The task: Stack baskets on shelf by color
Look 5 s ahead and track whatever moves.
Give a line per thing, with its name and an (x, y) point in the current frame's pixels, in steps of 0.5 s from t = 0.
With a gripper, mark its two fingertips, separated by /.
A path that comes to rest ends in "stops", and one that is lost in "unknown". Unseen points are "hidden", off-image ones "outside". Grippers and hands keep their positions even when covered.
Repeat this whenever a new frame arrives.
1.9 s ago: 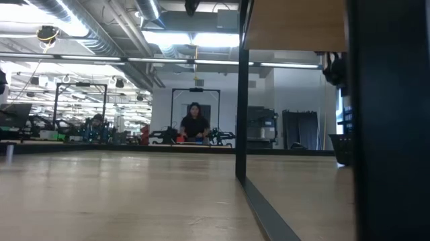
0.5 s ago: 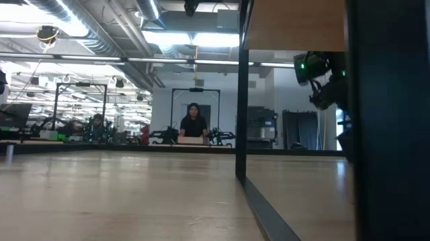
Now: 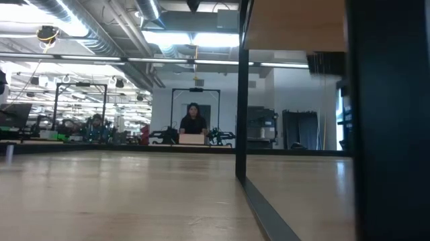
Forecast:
robot's right gripper: (341, 62)/(341, 62) outside outside outside outside outside outside outside outside outside outside

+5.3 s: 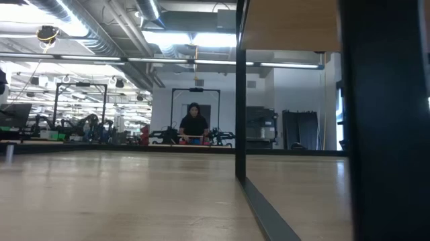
robot's left gripper: outside outside outside outside outside outside outside outside outside (102, 5)/(102, 5) (121, 37)/(121, 37)

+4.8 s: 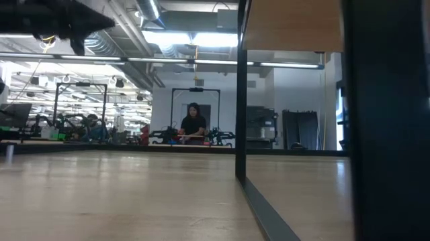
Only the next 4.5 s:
robot's left gripper: (116, 22)/(116, 22) (123, 49)/(123, 49) (122, 49)/(122, 49) (123, 50)/(123, 50) (123, 56)/(123, 56) stops
robot's right gripper: outside outside (376, 25)/(376, 25) (371, 54)/(371, 54) (367, 58)/(367, 58) stops

